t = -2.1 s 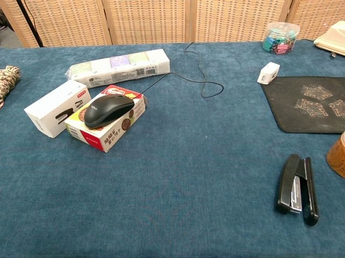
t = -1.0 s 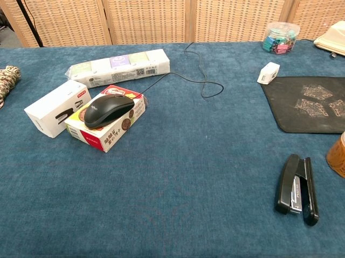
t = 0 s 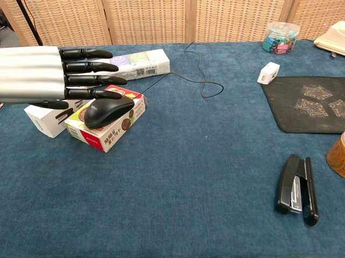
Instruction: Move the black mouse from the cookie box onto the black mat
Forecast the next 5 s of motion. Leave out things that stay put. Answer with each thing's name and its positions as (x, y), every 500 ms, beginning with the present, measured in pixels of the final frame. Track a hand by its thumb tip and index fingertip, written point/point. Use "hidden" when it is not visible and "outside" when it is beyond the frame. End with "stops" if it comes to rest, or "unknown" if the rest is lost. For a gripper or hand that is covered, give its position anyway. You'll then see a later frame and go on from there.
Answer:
black wired mouse: (108, 111) (108, 111) (108, 111) (108, 110) (112, 101) (143, 103) (186, 117) (205, 130) stops
left robot hand: (68, 105)/(121, 96) (76, 112)/(131, 108) (83, 115)/(132, 117) (88, 113)/(118, 121) (91, 106)/(120, 114) (124, 110)/(153, 118) (170, 123)/(199, 131) (193, 129)/(234, 133) (174, 106)/(233, 84) (139, 77)/(198, 27) outside

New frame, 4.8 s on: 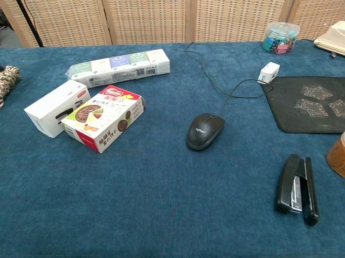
black wired mouse: (205, 131) (205, 131) (205, 131) (205, 131) (205, 131) (207, 133) (212, 126) (244, 97) (290, 74) (330, 79) (325, 95)
right robot hand: outside outside (277, 144)/(223, 75) (235, 152)/(187, 106) (224, 150)/(184, 115) (219, 151)/(192, 127) (222, 144)/(198, 123) (254, 114)/(228, 98) (301, 89)/(273, 77) (343, 91)/(314, 82) (339, 105)/(308, 97)

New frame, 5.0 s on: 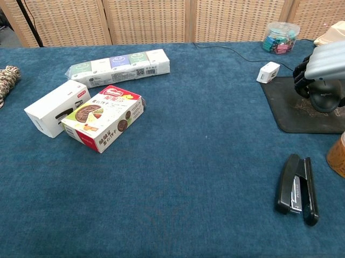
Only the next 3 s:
right robot hand: (339, 105)/(308, 97) (343, 107)/(312, 99) (344, 106)/(308, 97) (344, 103)/(303, 94) (344, 84)/(302, 73) (344, 60)/(305, 46) outside

